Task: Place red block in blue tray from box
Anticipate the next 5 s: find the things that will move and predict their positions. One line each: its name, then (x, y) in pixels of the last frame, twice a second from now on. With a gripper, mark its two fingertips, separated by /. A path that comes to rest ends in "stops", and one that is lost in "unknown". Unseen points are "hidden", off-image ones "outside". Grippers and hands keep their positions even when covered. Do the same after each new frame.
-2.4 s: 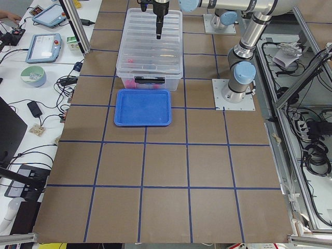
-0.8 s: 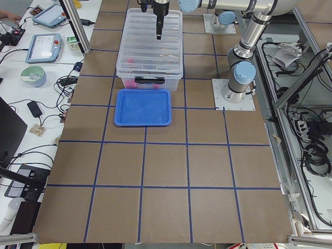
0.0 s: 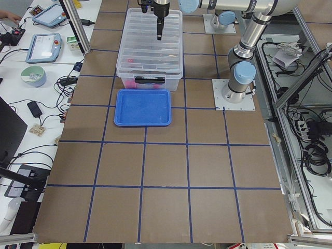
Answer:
clear plastic box lid: (152, 40) (152, 33) (153, 26) (153, 22) stops
robot's left gripper: (159, 40)/(160, 30) (159, 40)/(160, 30) (159, 40)/(160, 30) (159, 40)/(160, 30) (159, 40)/(160, 30) (159, 40)/(160, 30) (159, 41)/(160, 31) (159, 48)/(161, 38) (164, 59)/(159, 50) (168, 66)/(159, 59) (169, 70)/(158, 65)
robot's right gripper: (151, 11)/(151, 4) (152, 9)/(151, 1) (151, 4)/outside (152, 1)/outside outside outside outside outside outside stops

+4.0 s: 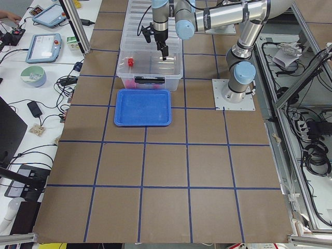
robot's left gripper: (164, 60)/(159, 51) (168, 66)/(159, 59) (169, 70)/(158, 65) (169, 72)/(157, 69) (169, 74)/(157, 72) (167, 75)/(155, 72) (167, 76)/(155, 73) (167, 79)/(155, 76) (168, 80)/(156, 77) stops

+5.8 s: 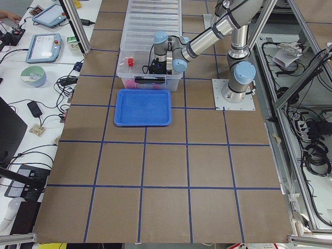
red block: (156, 86) (156, 86) (156, 86) (155, 86) (155, 86) (154, 86) (153, 78) (151, 66) (149, 61) (147, 78) (145, 96)
robot's left gripper: (166, 84)/(154, 81) (162, 85)/(156, 83) (159, 83)/(154, 81) (160, 84)/(155, 82) (159, 84)/(156, 83) (158, 83)/(155, 81) (157, 79)/(153, 77) (156, 65)/(152, 63) (155, 59)/(151, 57) (154, 85)/(151, 82) (149, 103)/(147, 100)

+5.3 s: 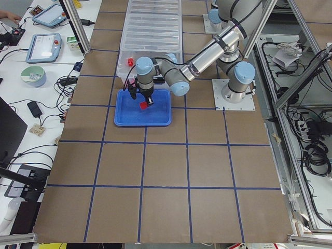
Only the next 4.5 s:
clear plastic box lid: (153, 20) (153, 25) (153, 30) (152, 34) (152, 38) (152, 41) stops
robot's left gripper: (149, 106)/(148, 103) (149, 109)/(147, 103) (147, 102)/(145, 90) (147, 78)/(146, 66) (151, 57)/(152, 46) (157, 45)/(157, 35) (158, 45)/(158, 35) (159, 43)/(159, 33) stops
robot's right gripper: outside outside (154, 4)/outside (154, 8)/(153, 2) (153, 10)/(152, 3) outside outside stops

